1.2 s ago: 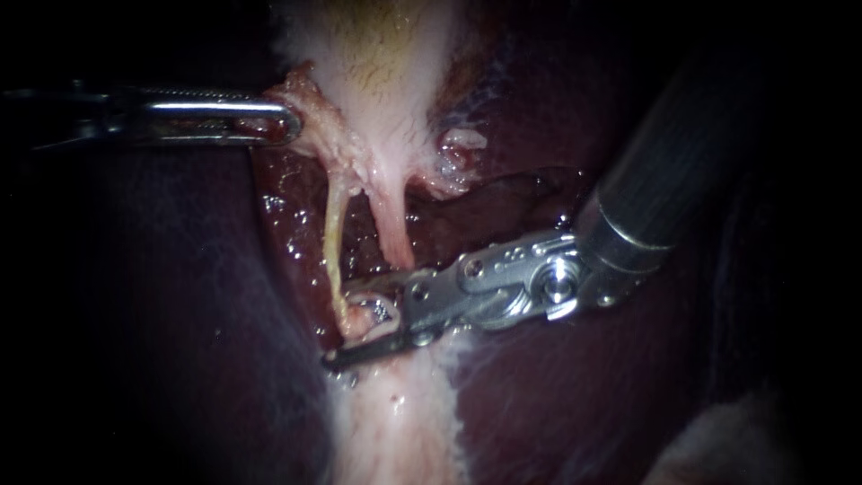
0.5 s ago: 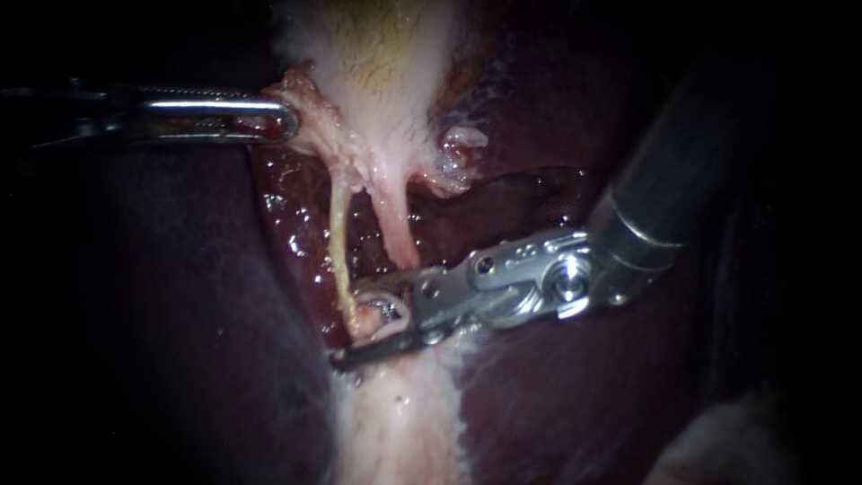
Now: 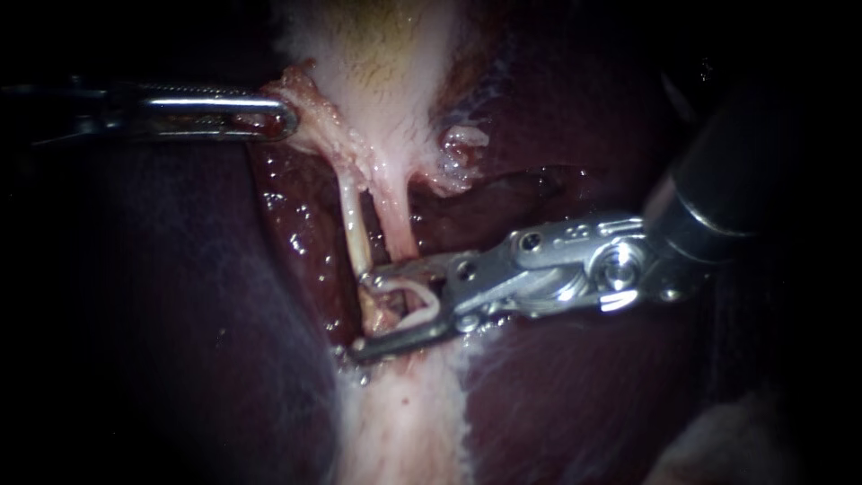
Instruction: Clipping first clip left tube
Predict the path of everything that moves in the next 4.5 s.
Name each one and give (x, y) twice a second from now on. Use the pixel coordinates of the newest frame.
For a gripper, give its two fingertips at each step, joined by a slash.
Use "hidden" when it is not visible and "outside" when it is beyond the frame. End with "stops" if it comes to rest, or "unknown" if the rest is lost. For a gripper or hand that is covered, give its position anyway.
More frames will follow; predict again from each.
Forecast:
white surgical clip: (405, 310) (411, 302) (417, 294) (418, 289) (399, 291) (381, 294) (369, 323) (355, 375) (356, 371) (357, 359)
thin yellowish tissue tube: (360, 261) (361, 262) (363, 262) (364, 263) (363, 263) (363, 263) (359, 272) (345, 292) (348, 289) (353, 283)
right gripper: (364, 280)/(354, 350) (372, 274)/(363, 341) (380, 269)/(372, 332) (383, 265)/(374, 325) (366, 267)/(354, 327) (349, 270)/(334, 328) (334, 298)/(323, 360) (304, 350)/(309, 419) (305, 351)/(310, 406) (308, 352)/(313, 379)

